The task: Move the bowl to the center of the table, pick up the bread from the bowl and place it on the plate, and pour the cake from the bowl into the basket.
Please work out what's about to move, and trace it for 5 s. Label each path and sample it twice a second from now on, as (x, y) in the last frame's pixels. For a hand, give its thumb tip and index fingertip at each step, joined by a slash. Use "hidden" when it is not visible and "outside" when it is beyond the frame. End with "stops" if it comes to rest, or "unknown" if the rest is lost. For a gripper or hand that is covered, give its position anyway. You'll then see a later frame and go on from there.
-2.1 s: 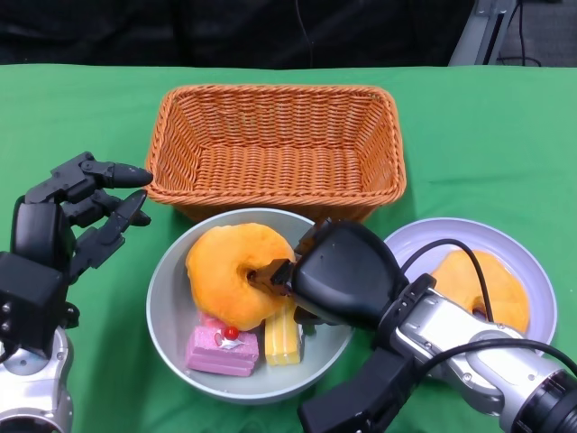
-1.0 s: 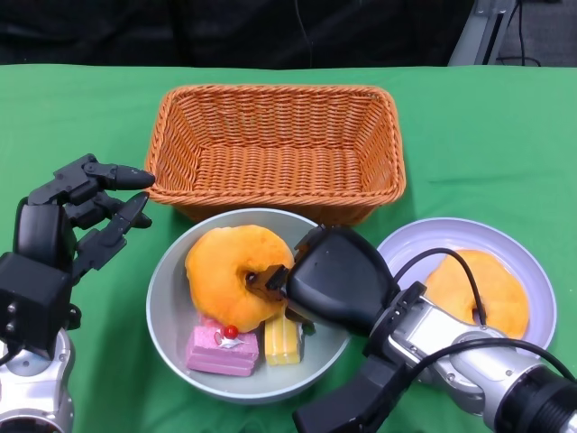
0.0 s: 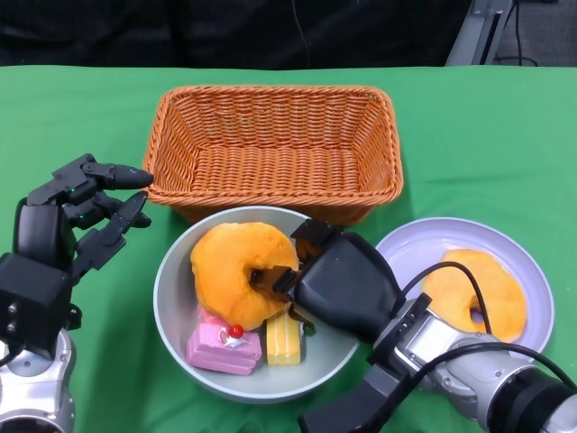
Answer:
orange ring-shaped bread: (245, 275) (240, 278) (234, 277) (229, 270) (230, 268) (245, 279) (244, 278) (245, 278) (247, 278) (246, 279) (241, 282)
purple-pink cake with cherry: (225, 348) (225, 352) (224, 354) (223, 354) (224, 354) (224, 354) (224, 354) (224, 353) (226, 353) (229, 357) (229, 361)
right robot hand: (289, 309)/(252, 278) (282, 308)/(248, 280) (275, 304)/(241, 279) (267, 294)/(234, 270) (266, 286)/(243, 265) (291, 283)/(268, 271) (300, 289)/(274, 274) (303, 308)/(256, 278) (297, 313)/(251, 273) (295, 314)/(246, 272) (289, 312)/(240, 276)

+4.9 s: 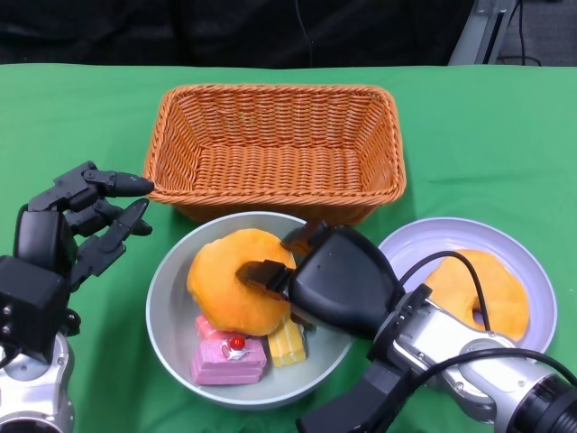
orange ring-shaped bread: (242, 281) (241, 284) (239, 283) (238, 281) (237, 280) (236, 280) (230, 275) (228, 268) (234, 271) (242, 276) (248, 280)
right robot hand: (290, 313)/(240, 275) (285, 309)/(239, 279) (283, 306)/(238, 279) (280, 304)/(238, 279) (278, 302)/(238, 279) (278, 301)/(243, 282) (274, 297)/(241, 275) (270, 289)/(239, 266) (280, 289)/(249, 267) (295, 290)/(261, 271) (300, 296)/(260, 266)

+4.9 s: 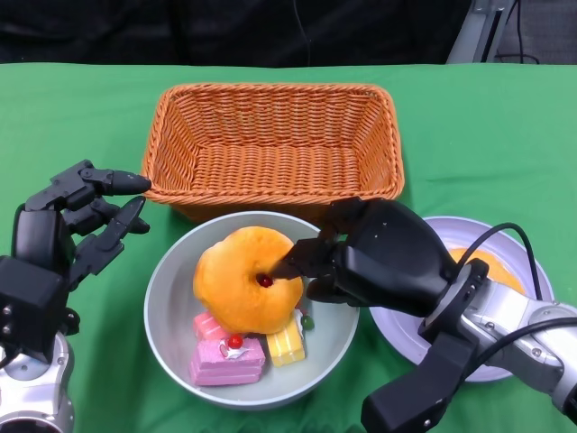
grey bowl: (251, 310) (251, 310) (251, 310) (253, 309) (253, 304) (253, 305) (250, 312) (246, 318) stops
orange ring-shaped bread: (248, 280) (248, 280) (248, 280) (248, 280) (245, 276) (241, 279) (238, 285) (235, 289) (235, 291) stops
purple-pink cake with cherry: (228, 361) (228, 361) (228, 361) (232, 361) (234, 354) (238, 358) (234, 366) (228, 371) (227, 373) stops
yellow striped cake: (286, 333) (286, 333) (286, 333) (288, 332) (290, 329) (291, 329) (288, 336) (283, 343) stops
coral-pink striped cake: (226, 323) (226, 323) (226, 323) (227, 322) (227, 319) (227, 324) (224, 330) (220, 335) (220, 336) stops
left robot hand: (144, 198)/(151, 184) (142, 198)/(149, 186) (129, 194)/(135, 180) (101, 183)/(105, 169) (100, 180)/(104, 166) stops
right robot hand: (307, 291)/(270, 274) (273, 314)/(216, 235) (280, 322)/(218, 234) (283, 331)/(222, 239) (277, 327)/(219, 235) (271, 330)/(216, 241) (267, 332)/(214, 250) (265, 333)/(213, 256) (263, 329)/(210, 261) (261, 324)/(208, 268) (261, 324)/(208, 271)

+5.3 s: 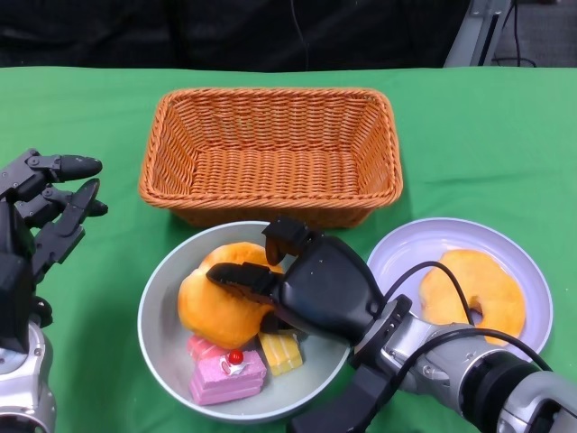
grey bowl: (245, 322) (244, 321) (243, 312) (240, 316) (234, 320) (234, 320) (233, 320) stops
orange ring-shaped bread: (232, 295) (225, 286) (221, 280) (209, 288) (199, 300) (203, 300) (208, 300) (206, 300) (204, 300) (201, 299) (200, 302)
purple-pink cake with cherry: (228, 377) (228, 376) (233, 370) (236, 376) stops
yellow striped cake: (280, 345) (280, 344) (277, 333) (271, 334) (266, 337) (267, 337) (266, 337) hidden hidden hidden (265, 336)
coral-pink striped cake: (219, 340) (219, 338) (216, 337) (213, 347) (207, 356) stops
right robot hand: (261, 324)/(207, 274) (259, 322)/(220, 291) (263, 313)/(231, 293) (261, 337)/(215, 293) (252, 351)/(201, 292) (253, 349)/(208, 295) (252, 349)/(213, 303) (246, 347)/(210, 304) (248, 349)/(207, 302) (249, 352)/(205, 301) (243, 343)/(204, 306)

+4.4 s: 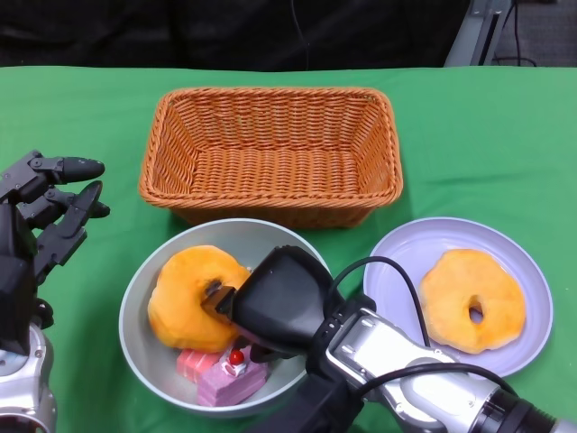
orange ring-shaped bread: (201, 299) (200, 301) (199, 303) (197, 304) (197, 300) (218, 297) stops
left robot hand: (101, 181)/(105, 168) (103, 182)/(107, 168) (104, 183)/(108, 169) (103, 184)/(107, 170) (101, 186)/(105, 172) (99, 188)/(104, 174) (100, 189)/(105, 176) (101, 189)/(106, 177) (105, 189)/(110, 177) stops
right robot hand: (251, 354)/(206, 300) (244, 345)/(204, 305) (239, 339)/(203, 307) (236, 337)/(200, 307) (240, 327)/(205, 301) (259, 309)/(233, 299) (270, 320)/(238, 303) (279, 331)/(240, 304) (278, 342)/(229, 293) (274, 345)/(221, 285) (269, 339)/(218, 283)

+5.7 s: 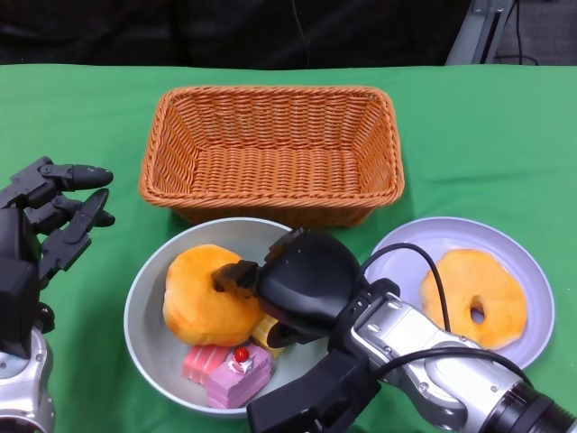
purple-pink cake with cherry: (239, 379) (239, 379) (240, 380) (239, 379) (235, 366) (240, 361) (247, 367) (249, 370) (250, 371) (253, 373) (254, 373)
right robot hand: (268, 339)/(215, 281) (270, 347)/(217, 287) (272, 355)/(219, 294) (270, 353)/(216, 293) (267, 341)/(211, 287) (257, 335)/(207, 284) (254, 327)/(208, 290) (255, 325)/(210, 292) (255, 325)/(211, 292) (257, 325)/(213, 293) (261, 325)/(215, 292)

